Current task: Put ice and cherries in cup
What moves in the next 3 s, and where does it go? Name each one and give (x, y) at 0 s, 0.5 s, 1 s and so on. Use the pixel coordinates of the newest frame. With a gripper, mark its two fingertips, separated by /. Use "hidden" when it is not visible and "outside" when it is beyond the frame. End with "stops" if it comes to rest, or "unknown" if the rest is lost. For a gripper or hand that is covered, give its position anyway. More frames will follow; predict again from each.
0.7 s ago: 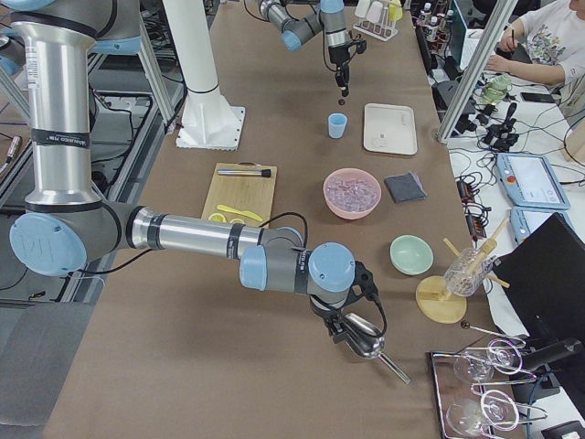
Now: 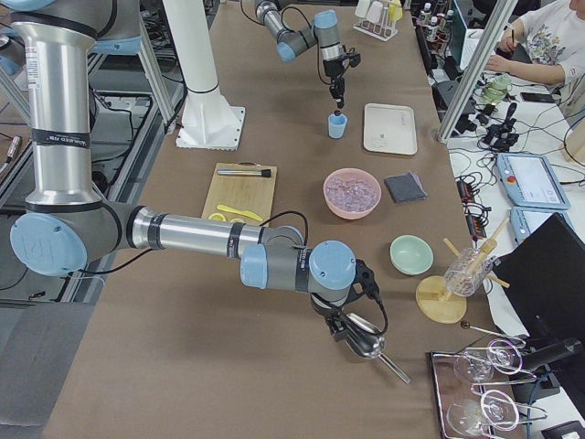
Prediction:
robot's left gripper: (340, 108)/(339, 109) (338, 110)/(336, 113) (348, 94)/(344, 100) (366, 48)/(366, 53) (361, 10)/(358, 16) outside outside
robot's right gripper: (319, 298)/(334, 330) (317, 299)/(332, 331) (318, 298)/(333, 330) (317, 299)/(332, 331) (318, 303)/(333, 335) (321, 305)/(336, 339) (325, 306)/(340, 341)

